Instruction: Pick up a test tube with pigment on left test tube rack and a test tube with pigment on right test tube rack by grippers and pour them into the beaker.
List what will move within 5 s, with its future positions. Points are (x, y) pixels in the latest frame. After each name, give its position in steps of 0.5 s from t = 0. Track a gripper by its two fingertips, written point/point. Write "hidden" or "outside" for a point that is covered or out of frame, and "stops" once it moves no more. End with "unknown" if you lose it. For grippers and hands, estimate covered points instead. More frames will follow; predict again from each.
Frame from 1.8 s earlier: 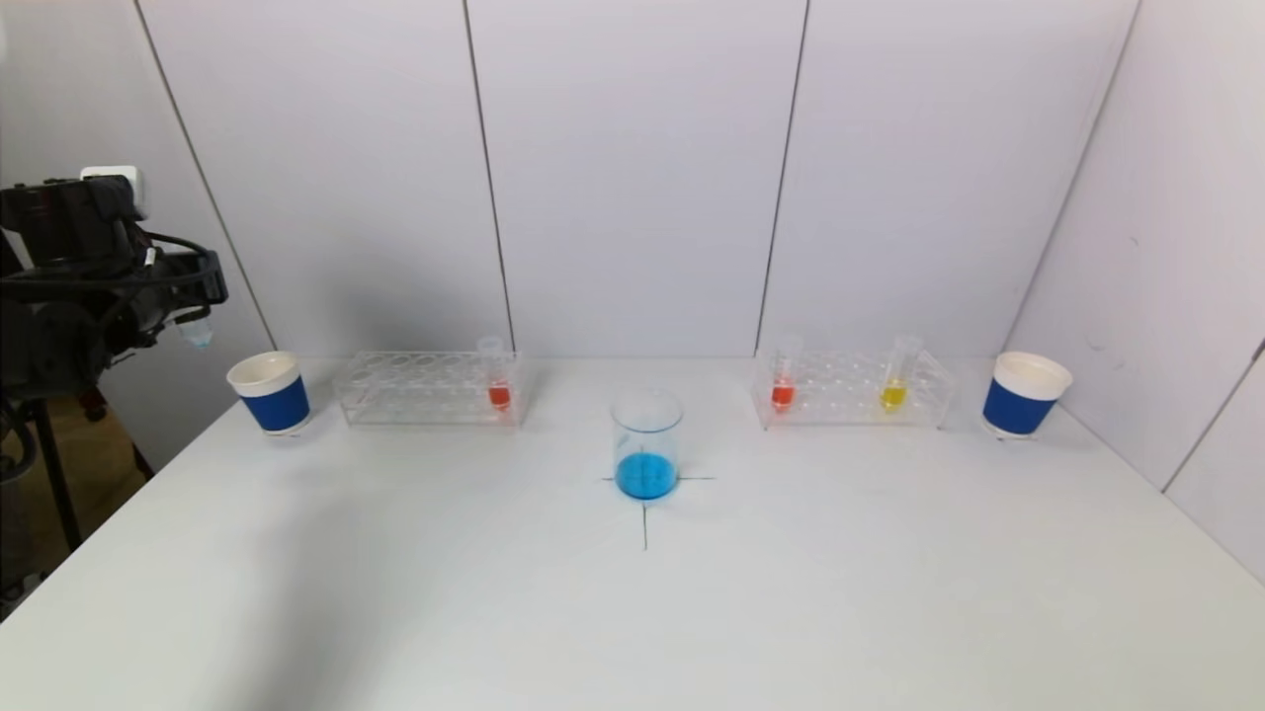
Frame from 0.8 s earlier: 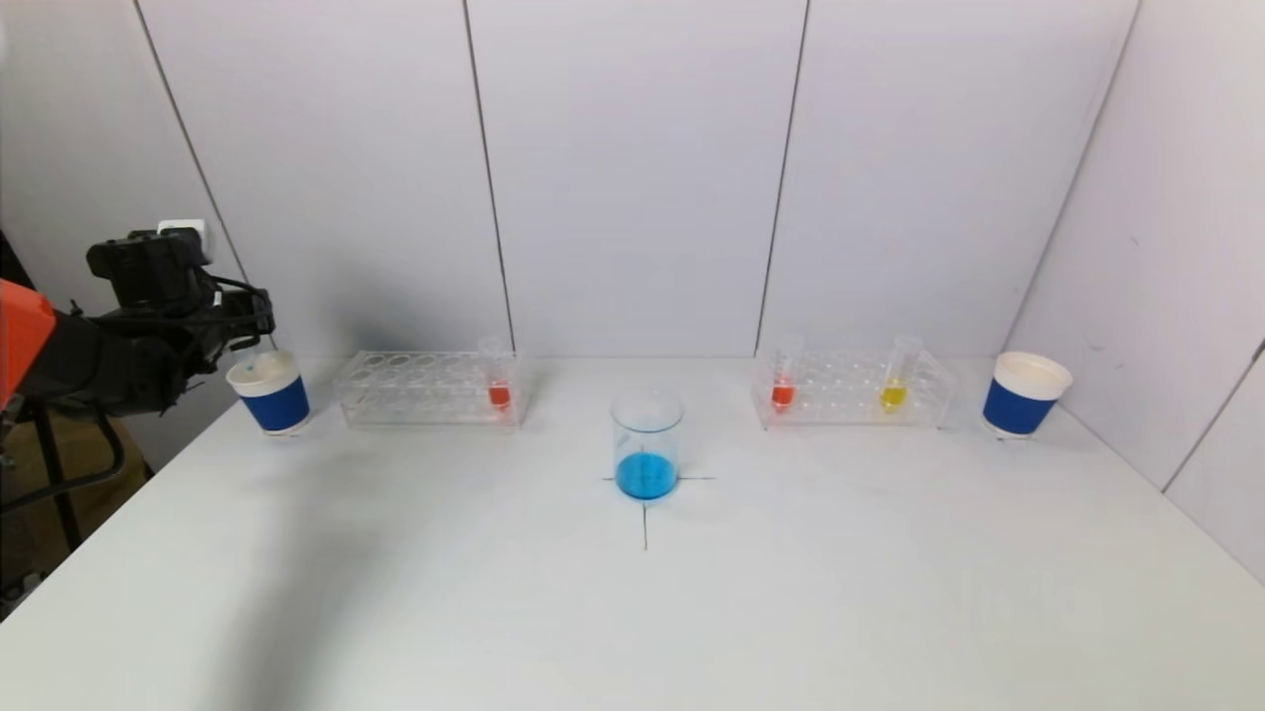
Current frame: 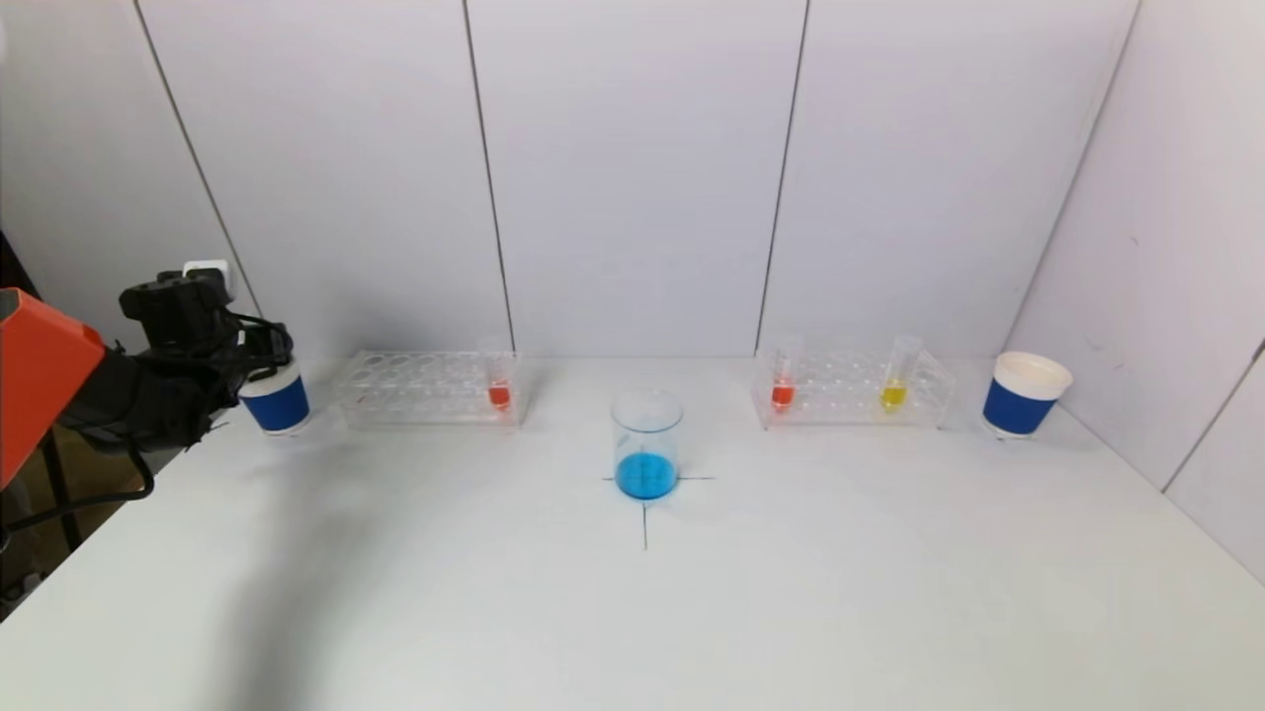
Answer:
robot's left gripper: (238, 324)/(258, 322) (240, 328)/(260, 326) (236, 325)/(260, 323) (209, 325)/(282, 316) (188, 295)/(278, 287) (109, 243)/(227, 235) outside/(142, 272) outside/(32, 448) outside outside outside

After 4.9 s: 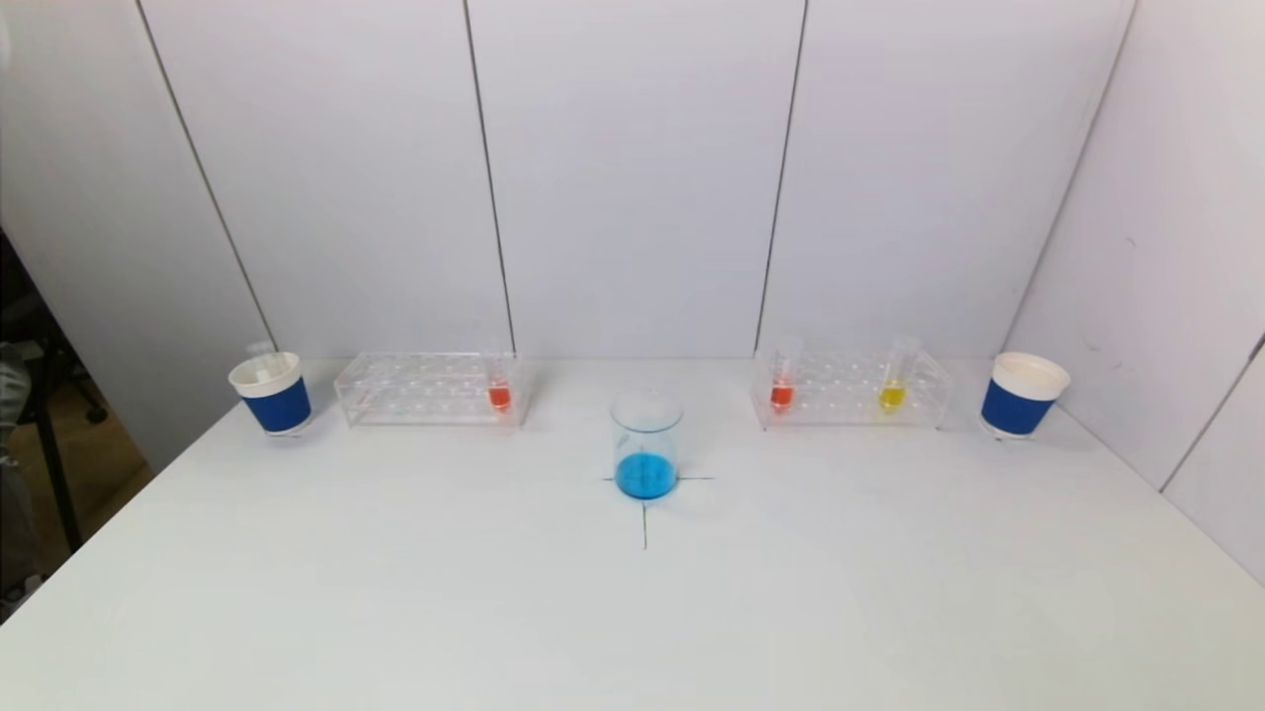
robot's right gripper: outside outside outside outside outside outside outside (1131, 240)/outside (918, 261)/(1039, 268) (822, 308)/(922, 311) (785, 332)/(875, 336)

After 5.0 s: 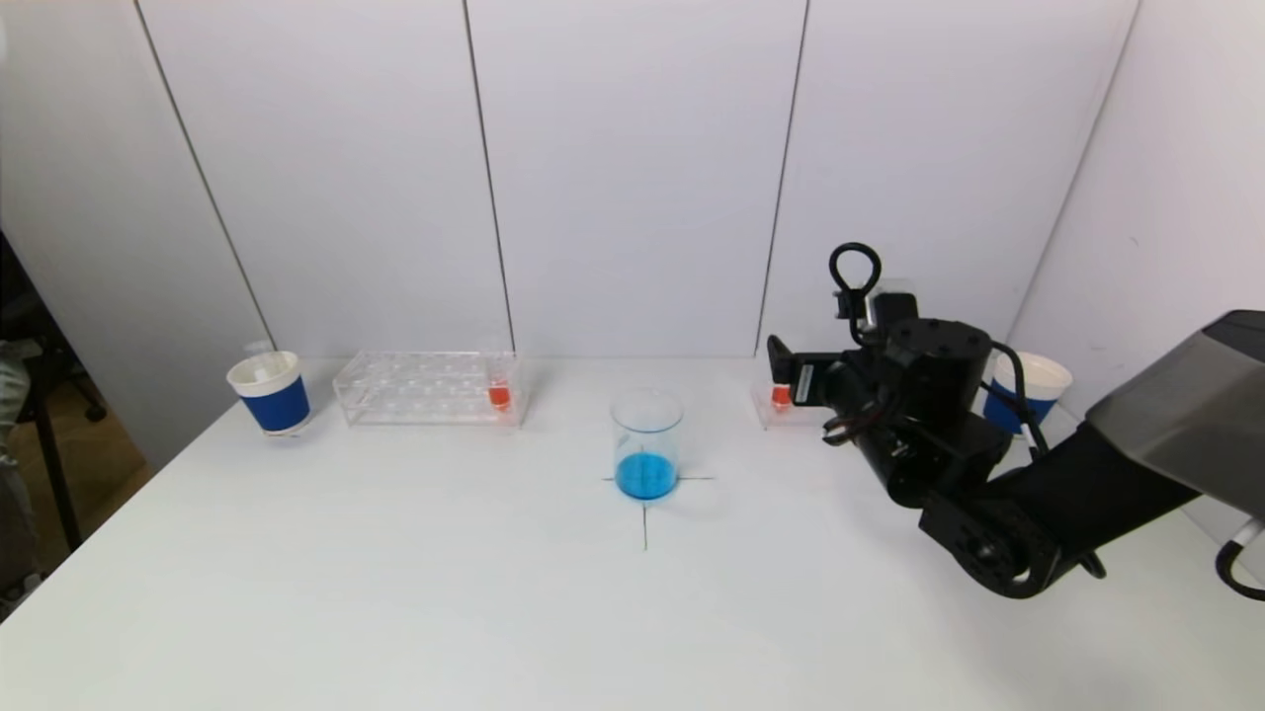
robot's right gripper: (785, 332)/(875, 336) (769, 344)/(853, 349) (766, 351)/(849, 356) (765, 352)/(847, 356) (764, 344)/(845, 349) (760, 338)/(838, 344) stops

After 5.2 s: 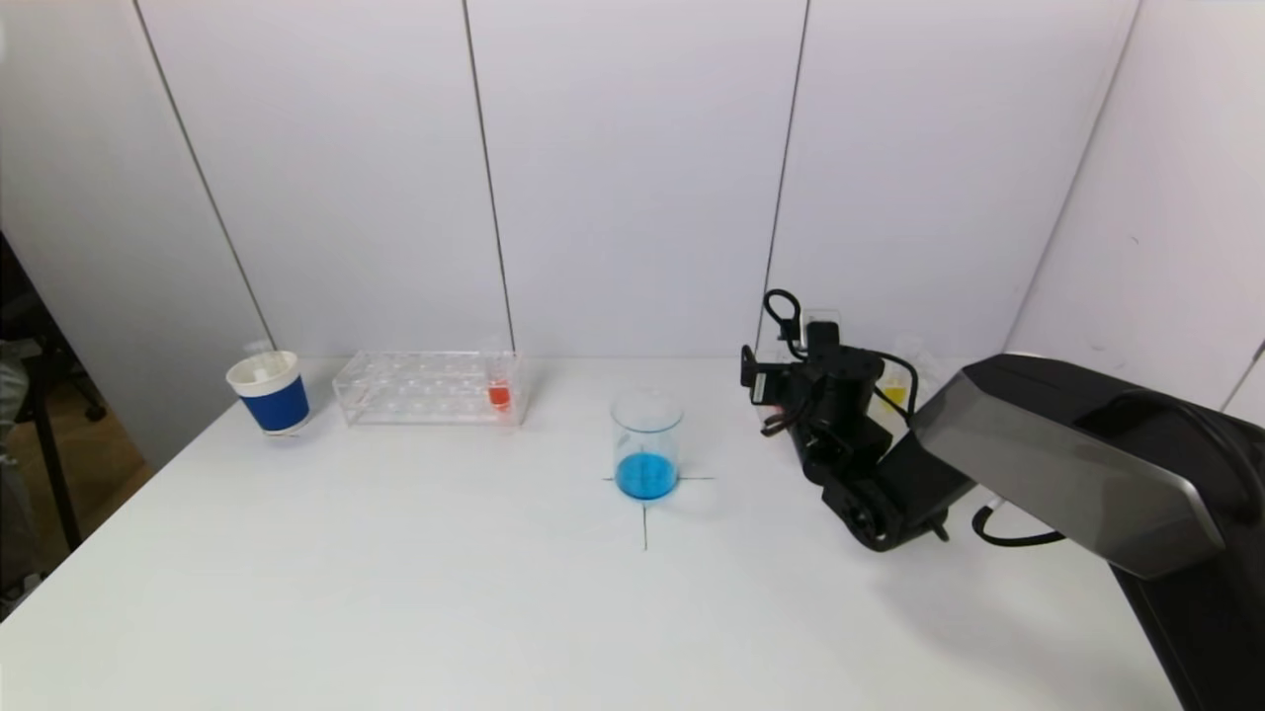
test tube with red pigment: (785, 377) (785, 377) (787, 373) (791, 362) (796, 351) (805, 318) (819, 260) (801, 222) (762, 198) (717, 231) (690, 276)
robot's right gripper: (754, 343)/(826, 347) (779, 344)/(801, 346) (781, 344)/(799, 345) (782, 342)/(800, 344) (789, 332)/(807, 333) (806, 293)/(827, 293) (822, 238)/(844, 237) (823, 167)/(847, 164) (764, 143)/(787, 136) (702, 199)/(719, 185) (670, 254)/(681, 235)

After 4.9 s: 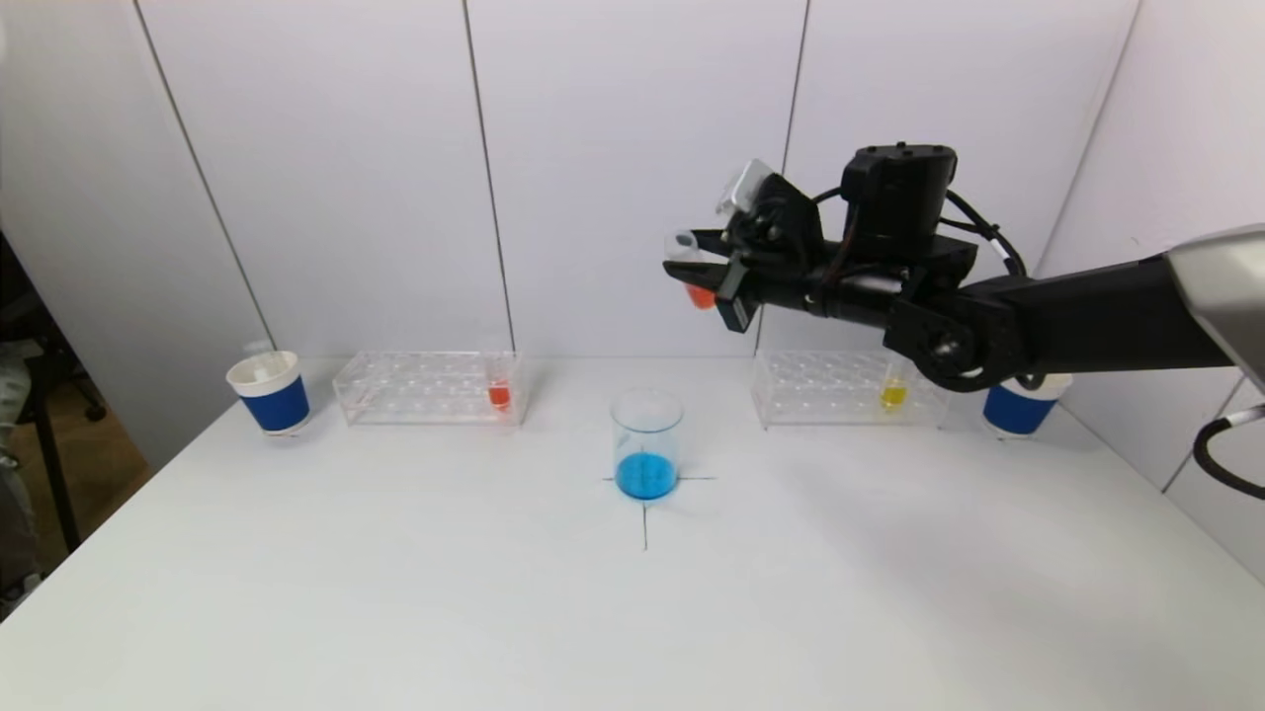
test tube with red pigment: (692, 271) (683, 290) (666, 308) (666, 326) (666, 344) (665, 352) (661, 341) (666, 338) (671, 333) (672, 325) (672, 321)
robot's right gripper: (674, 245)/(686, 227) (665, 276)/(673, 255) (643, 302)/(648, 279) (633, 332)/(636, 309) (635, 354)/(636, 331) (648, 355)/(648, 333) (644, 346)/(643, 326) (649, 345)/(647, 326) (658, 339)/(656, 321) (659, 330)/(657, 312) (660, 324)/(657, 307)

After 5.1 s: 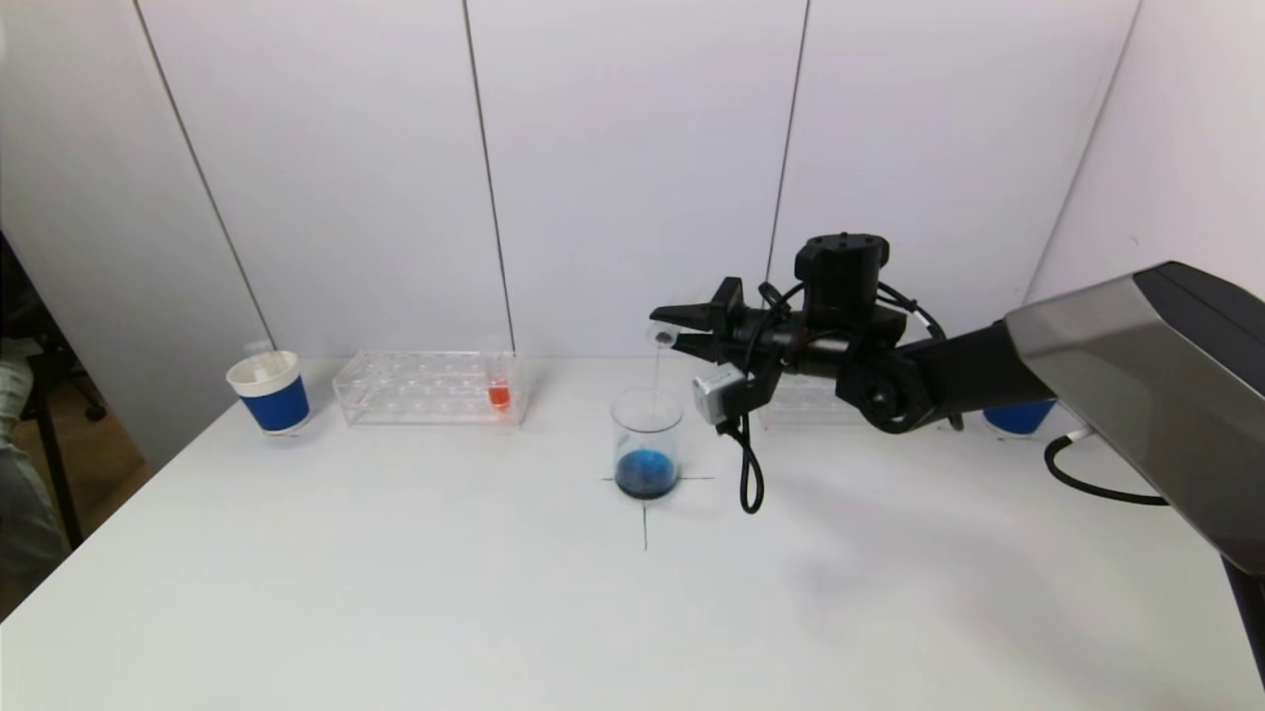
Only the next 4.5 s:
test tube with red pigment: (672, 320) (672, 318) (672, 315) (672, 311) (686, 282) (712, 238) (808, 209) (922, 183) (1000, 209) (1069, 248)
robot's right gripper: (660, 324)/(657, 307) (661, 321)/(657, 305) (656, 322)/(652, 305) (650, 317)/(651, 296) (661, 269)/(671, 251) (691, 201)/(709, 190) (790, 151)/(812, 145) (929, 130)/(953, 128) (1030, 165)/(1055, 165) (1078, 211)/(1102, 213)

